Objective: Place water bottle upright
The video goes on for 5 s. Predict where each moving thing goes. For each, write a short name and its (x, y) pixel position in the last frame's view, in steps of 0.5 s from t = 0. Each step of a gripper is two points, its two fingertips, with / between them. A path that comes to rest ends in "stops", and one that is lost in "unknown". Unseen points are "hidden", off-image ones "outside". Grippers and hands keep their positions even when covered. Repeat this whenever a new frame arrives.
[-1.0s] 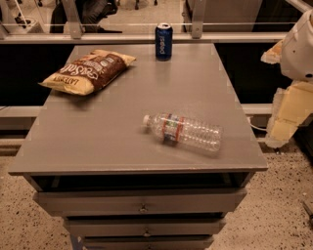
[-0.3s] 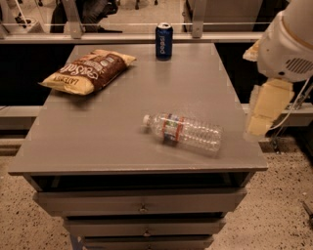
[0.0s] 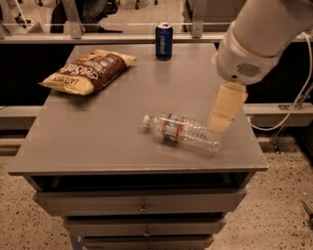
clear plastic water bottle: (184, 132) (184, 132) (184, 132) (185, 132) (185, 132) (184, 127) (179, 105) (179, 80) (187, 65) (198, 65) (201, 66)
robot gripper with yellow fingers: (212, 137)/(213, 60) (186, 144)/(192, 74) (161, 151)/(171, 87) (159, 148)/(169, 96) (159, 141)/(168, 109) (158, 133)/(166, 108) (154, 108)/(161, 85) (155, 79)/(163, 59) (167, 59)/(176, 38) (184, 57)/(190, 39) (189, 58)/(195, 41)

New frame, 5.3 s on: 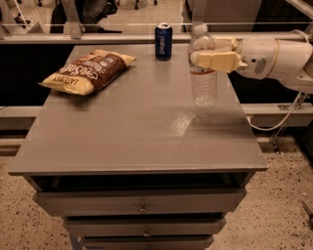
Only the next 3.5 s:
clear plastic water bottle: (203, 67) (195, 71) (187, 74) (187, 73) (187, 73) (188, 73) (193, 73) (190, 73)
robot gripper with yellow fingers: (193, 58)/(199, 42) (186, 61)/(192, 46) (179, 64)/(186, 50) (179, 64)/(186, 50) (179, 64)/(186, 50) (179, 66)/(188, 49) (196, 72)/(203, 45) (230, 81)/(247, 38)

